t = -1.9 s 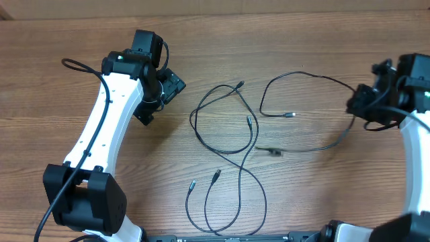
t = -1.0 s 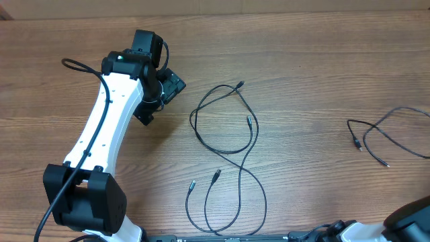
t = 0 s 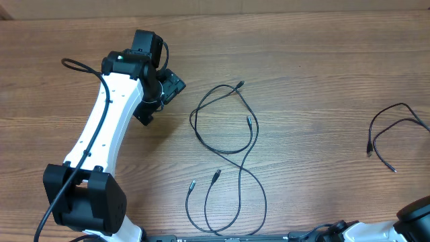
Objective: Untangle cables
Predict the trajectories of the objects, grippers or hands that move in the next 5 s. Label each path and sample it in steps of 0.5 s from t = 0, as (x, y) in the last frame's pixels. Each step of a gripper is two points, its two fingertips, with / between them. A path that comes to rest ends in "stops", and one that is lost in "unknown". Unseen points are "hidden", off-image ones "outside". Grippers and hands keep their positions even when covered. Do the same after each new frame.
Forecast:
short black cable: (403, 133) (403, 133) (402, 137) (399, 150) (399, 155) (399, 155) (399, 155) (409, 168) (414, 172) stops
robot's left gripper: (153, 117)/(177, 92) (155, 117)/(179, 92) (156, 117)/(181, 93) (157, 118)/(183, 95) (157, 118)/(182, 95) (157, 116)/(183, 94) (157, 116)/(183, 93) (157, 117)/(182, 94) (158, 117)/(184, 94) (160, 115)/(185, 93) (136, 122)/(162, 103)
robot's right gripper: outside (396, 72)/(415, 84) (373, 86)/(394, 98) (386, 112)/(403, 131) (384, 115)/(401, 134) (383, 102)/(398, 116) (366, 111)/(385, 130) (390, 133)/(400, 160) (380, 126)/(389, 151) (321, 83)/(337, 95) (257, 99)/(284, 100)

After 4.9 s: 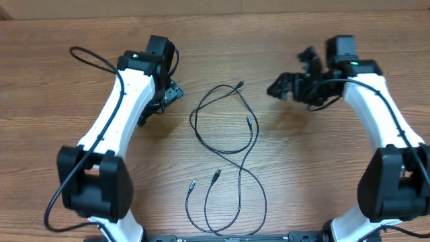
long black cable with black plugs: (228, 163) (228, 163) (228, 163) (228, 163) (228, 163) (228, 163) (230, 161) (240, 145) (259, 108) (278, 72) (356, 61)
robot's left gripper: (142, 120)/(167, 100) (104, 128)/(129, 107) stops
robot's right gripper: (267, 93)/(292, 96) (229, 126)/(257, 119) (201, 153)/(229, 137) (198, 150)/(225, 134) (204, 162)/(229, 146) (211, 164)/(230, 152) (223, 160)/(223, 160) (211, 139)/(211, 139) (189, 69)/(189, 69) outside outside

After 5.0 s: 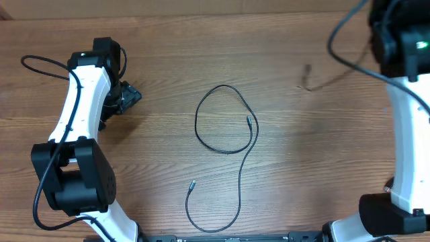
long black cable with black plugs: (356, 61) (400, 108) (396, 118) (397, 134) (397, 134) (396, 132) (392, 126) (388, 118) (388, 118) (388, 125) (389, 140)
robot's right gripper: outside outside outside outside outside outside (418, 76)/outside (391, 46)/(407, 64) (359, 30)/(388, 38) (377, 57)/(402, 70) (420, 95)/outside

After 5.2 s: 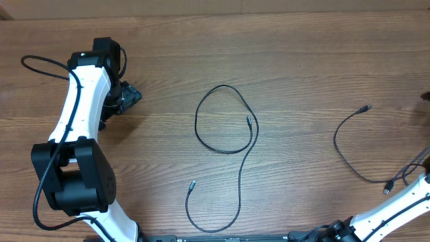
black cable with silver plugs: (224, 155) (224, 155) (224, 155) (224, 155) (224, 155) (224, 155) (225, 154) (225, 154) (227, 146) (275, 93) (337, 60)
robot's right gripper: (427, 93)/outside (386, 65)/(395, 80) (334, 48)/(356, 56) (274, 65)/(303, 59) (254, 86)/(278, 76) (247, 104)/(268, 92) (239, 104)/(257, 90) (242, 108)/(256, 97) (247, 98)/(247, 98) (299, 50)/(299, 50) (422, 71)/(422, 71)

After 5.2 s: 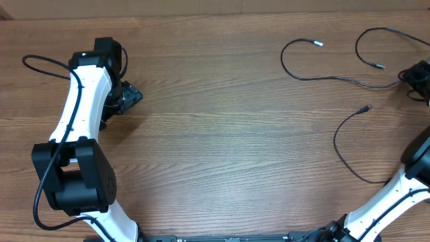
black cable with silver plugs: (358, 59) (358, 59) (357, 59) (357, 58) (357, 58) (357, 58) (361, 57) (371, 53) stops
robot's right gripper: (413, 67)/(414, 68) (388, 64)/(407, 82) (351, 37)/(379, 43) (274, 48)/(301, 41) (257, 64)/(282, 57) (256, 73)/(279, 66) (261, 71)/(286, 65) (340, 69)/(369, 72) (332, 77)/(352, 81) (353, 66)/(390, 71) (352, 78)/(389, 85)

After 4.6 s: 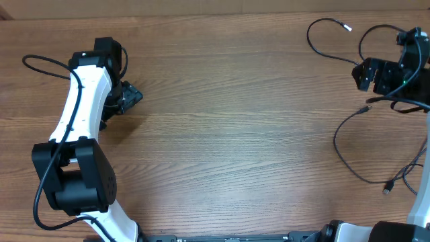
robot's left gripper: (105, 126)/(131, 106) (105, 126)/(131, 106) (105, 126)/(131, 106) (105, 126)/(131, 106) (123, 120)/(151, 102) (131, 85)/(162, 64) (118, 100)/(141, 86) (113, 137)/(134, 127) (118, 146)/(149, 140) (118, 143)/(152, 141) (118, 142)/(153, 142)

